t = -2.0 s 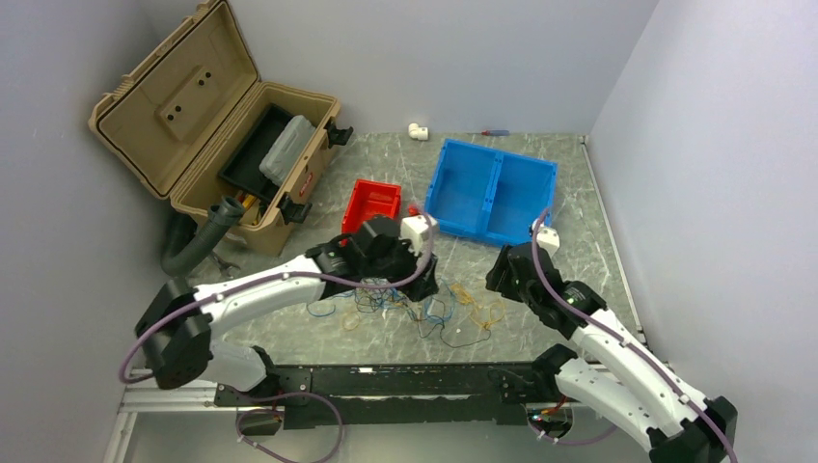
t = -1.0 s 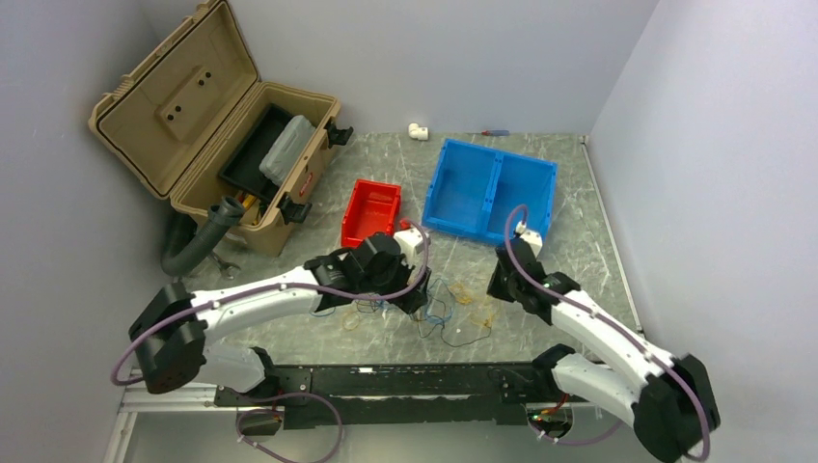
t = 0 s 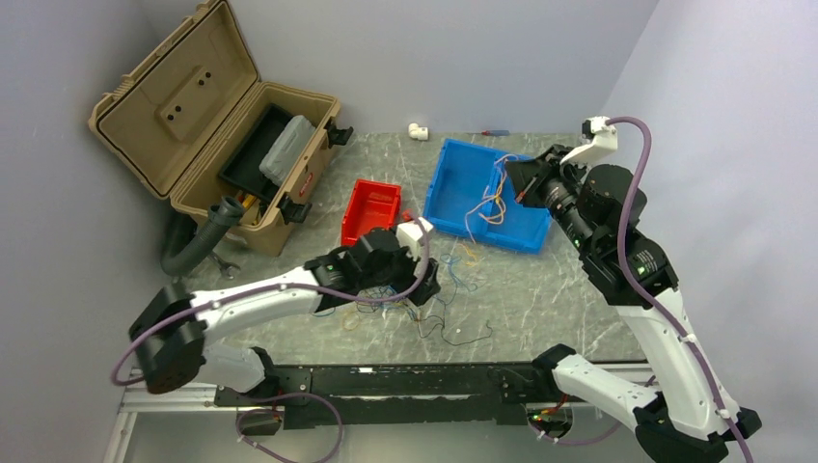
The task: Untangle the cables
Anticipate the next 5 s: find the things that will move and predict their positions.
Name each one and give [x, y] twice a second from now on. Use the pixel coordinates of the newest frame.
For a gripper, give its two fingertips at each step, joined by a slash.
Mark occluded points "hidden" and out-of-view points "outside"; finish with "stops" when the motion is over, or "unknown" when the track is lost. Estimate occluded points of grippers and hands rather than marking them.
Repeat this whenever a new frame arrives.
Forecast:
orange cable: [487, 208] [516, 190] [570, 164] [579, 162] [517, 171] [536, 179] [521, 195] [514, 210] stops
blue cable: [451, 276] [443, 293] [432, 303] [430, 304] [435, 287] [433, 289] [433, 287] [434, 285] [438, 283] stops
tangle of blue, black and orange cables: [401, 304] [400, 305] [403, 307] [399, 305] [397, 304] [397, 304] [395, 304] [392, 304] [390, 304] stops
robot's left gripper: [414, 265]/[439, 288] [453, 262]/[463, 269] [435, 298]/[435, 298] [429, 297]/[429, 297] [425, 287]/[425, 287] [420, 287]/[420, 287] [421, 283]/[421, 283] [420, 279]/[420, 279] [424, 278]/[424, 278] [435, 278]/[435, 278] [442, 277]/[442, 277]
robot's right gripper: [509, 162]/[509, 162] [514, 150]/[515, 150] [599, 99]/[599, 99] [599, 95]/[599, 95] [551, 118]/[551, 118] [561, 120]/[561, 120] [539, 151]/[553, 160] [511, 163]/[545, 179] [469, 232]/[497, 238] [456, 270]/[475, 266] [444, 297]/[453, 277]

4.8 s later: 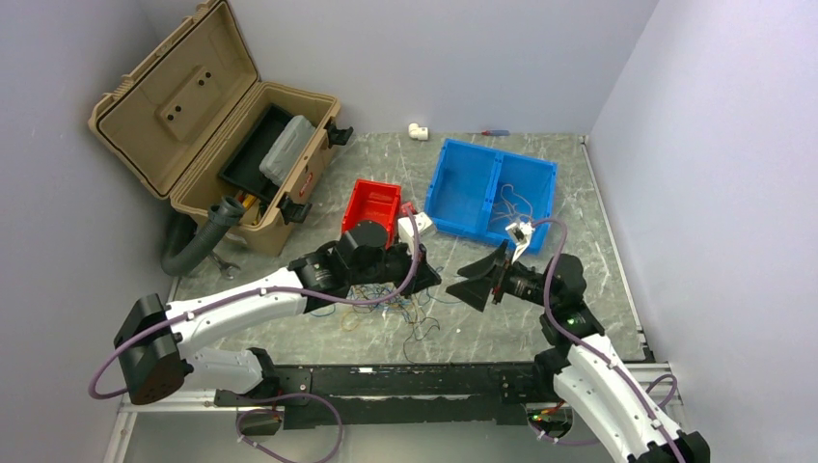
blue cable: [437, 287] [449, 289] [461, 292] [462, 276] [460, 256] hidden [589, 168] [587, 169] [544, 184] [500, 197] [473, 189]
tangle of blue, black and orange cables: [385, 303] [384, 303] [382, 302] [388, 302] [400, 304] [409, 314] [427, 317] stops
robot's left gripper: [440, 280]/[440, 280] [446, 277]/[446, 277] [443, 265]/[454, 279] [411, 246]/[433, 277] [409, 257]/[430, 287] [434, 273]/[454, 295] [409, 295]/[429, 313] [401, 283]/[423, 305] [411, 267]/[432, 294] [406, 264]/[429, 290] [364, 267]/[395, 284]
robot's right gripper: [447, 287]/[458, 271] [435, 304]/[443, 281] [426, 291]/[427, 291] [441, 259]/[441, 258] [443, 230]/[443, 230] [460, 193]/[461, 193] [563, 123]/[563, 123] [567, 125]/[568, 125] [533, 142]/[533, 142] [487, 154]/[488, 154] [469, 166]/[470, 166]

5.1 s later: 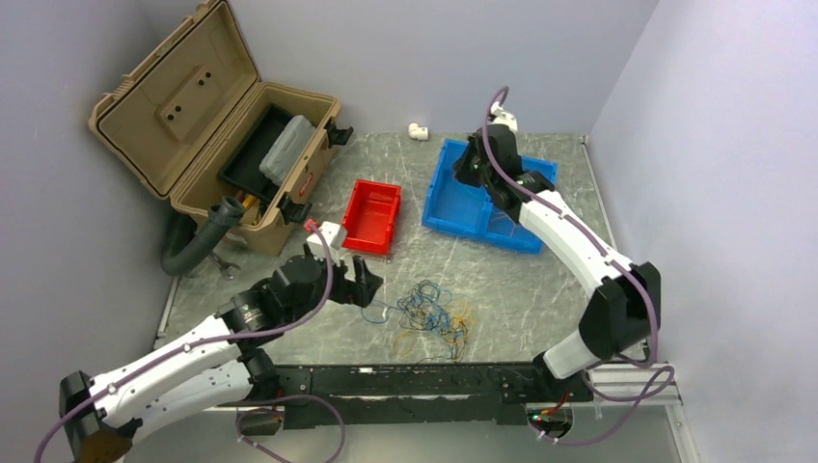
blue cable: [465, 187] [388, 192] [390, 179] [385, 195] [381, 203] [370, 217] [372, 216] [376, 215] [376, 215] [376, 215] hidden
robot's left gripper: [348, 268]/[381, 278] [314, 256]/[347, 255] [312, 255]/[344, 256] [310, 257]/[342, 258] [307, 260]/[340, 262] [305, 262]/[338, 264] [304, 264]/[337, 266] [311, 268]/[344, 270] [337, 259]/[366, 261] [358, 206]/[380, 220] [365, 215]/[376, 228]
robot's right gripper: [454, 167]/[454, 167] [383, 171]/[383, 172] [367, 155]/[368, 155] [370, 172]/[371, 172] [369, 186]/[370, 186] [354, 192]/[354, 192] [355, 184]/[376, 190] [372, 182]/[401, 187] [421, 228]/[447, 230] [444, 236]/[468, 236] [451, 245]/[476, 245]

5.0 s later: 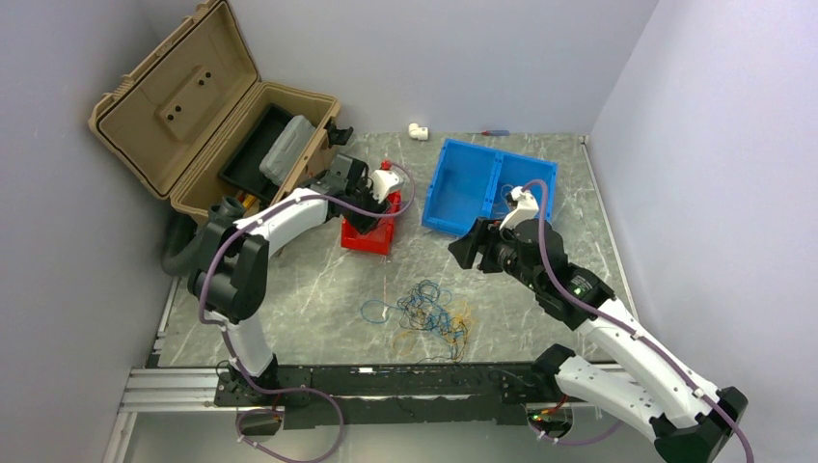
robot's left gripper: [365, 215]/[376, 228] [387, 219]/[397, 234] [377, 208]/[387, 221] [383, 197]/[390, 208] [386, 203]/[392, 212] [388, 211]/[388, 211] [375, 195]/[375, 195] [373, 204]/[373, 204] [364, 189]/[387, 207] [336, 212]/[368, 221] [346, 247]/[376, 251]
robot's right gripper: [451, 245]/[476, 245] [452, 248]/[477, 247] [457, 250]/[482, 250] [456, 251]/[481, 251] [456, 251]/[481, 251] [457, 250]/[482, 251] [457, 250]/[483, 250] [459, 250]/[484, 250] [459, 256]/[486, 258] [463, 272]/[495, 274] [462, 281]/[494, 285]

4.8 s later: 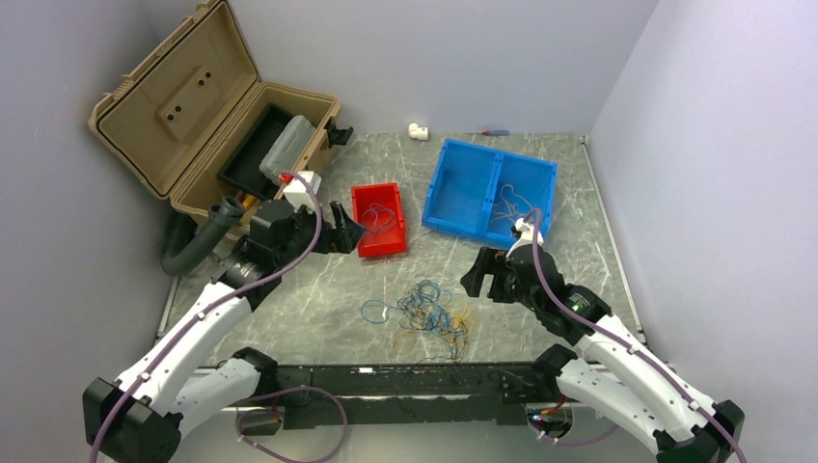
tangle of blue, black and orange cables: [428, 317] [428, 317] [428, 317] [430, 316] [439, 311] [451, 302] [455, 295] [450, 287] [453, 288] [451, 288] [457, 292]
robot's left gripper: [332, 226]/[364, 229] [371, 270]/[399, 279] [401, 298]/[427, 309] [405, 301]/[430, 311] [407, 284]/[432, 300] [420, 258]/[440, 282] [436, 279]/[436, 279] [401, 274]/[401, 274] [357, 280]/[357, 280] [342, 279]/[342, 279] [353, 278]/[373, 287]
robot's right gripper: [463, 279]/[495, 282] [461, 288]/[486, 290] [454, 304]/[479, 307] [464, 324]/[467, 325] [460, 271]/[460, 271] [459, 268]/[459, 268] [469, 260]/[470, 260] [529, 255]/[529, 255] [591, 257]/[591, 257] [585, 256]/[585, 256] [533, 247]/[533, 247]

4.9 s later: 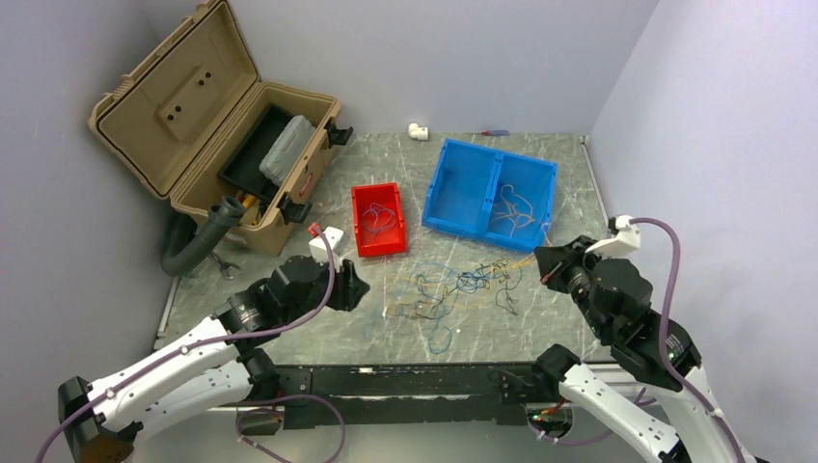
tangle of blue, black and orange cables: [456, 292] [462, 295] [462, 295] [470, 288] [469, 282] [457, 278] [444, 273] [434, 279] [432, 302] [436, 320] [437, 325]
robot's left gripper: [353, 279]/[368, 285] [381, 273]/[403, 292] [434, 253]/[453, 278] [459, 269]/[463, 275] [451, 298]/[451, 298] [422, 297]/[422, 297] [358, 279]/[358, 279] [328, 281]/[328, 281] [386, 290]/[386, 290] [412, 300]/[412, 300] [417, 303]/[417, 303]
robot's right gripper: [538, 247]/[538, 247] [497, 243]/[498, 243] [483, 240]/[484, 240] [488, 228]/[489, 228] [532, 194]/[532, 194] [586, 187]/[586, 187] [618, 216]/[618, 216] [590, 231]/[590, 231] [488, 264]/[509, 265] [441, 299]/[455, 275] [430, 303]/[434, 279]

